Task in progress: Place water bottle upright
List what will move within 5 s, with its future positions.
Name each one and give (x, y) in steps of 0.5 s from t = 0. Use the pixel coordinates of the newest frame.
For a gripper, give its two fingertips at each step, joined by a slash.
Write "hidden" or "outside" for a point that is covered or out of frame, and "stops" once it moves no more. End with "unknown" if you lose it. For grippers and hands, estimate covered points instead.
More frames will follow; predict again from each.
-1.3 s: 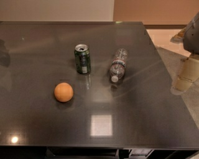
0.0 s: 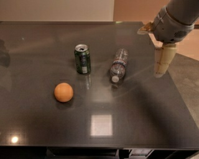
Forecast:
clear plastic water bottle: (119, 65) (119, 65) (119, 65) (119, 65) (119, 65) (119, 64) (120, 61) (120, 57) (122, 52) (121, 50) (120, 46)
robot gripper: (138, 33)/(158, 77) (122, 35)/(150, 73) (111, 41)/(146, 71) (105, 50)/(142, 72) (103, 58)/(139, 74) (103, 63)/(136, 74) (106, 61)/(132, 70) (109, 59)/(127, 67) (111, 50)/(124, 62) (111, 41)/(119, 56) (113, 34)/(115, 51)

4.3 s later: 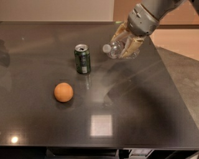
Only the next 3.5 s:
clear plastic water bottle: (122, 51) (121, 47) (120, 47) (120, 48) (120, 50) (119, 52) stops
robot gripper: (111, 43)/(120, 57) (113, 36)/(116, 52) (115, 34)/(115, 50) (117, 36)/(115, 50) (119, 39)/(118, 50) (119, 42)/(117, 52) (120, 43)/(118, 53) (121, 44)/(118, 53)

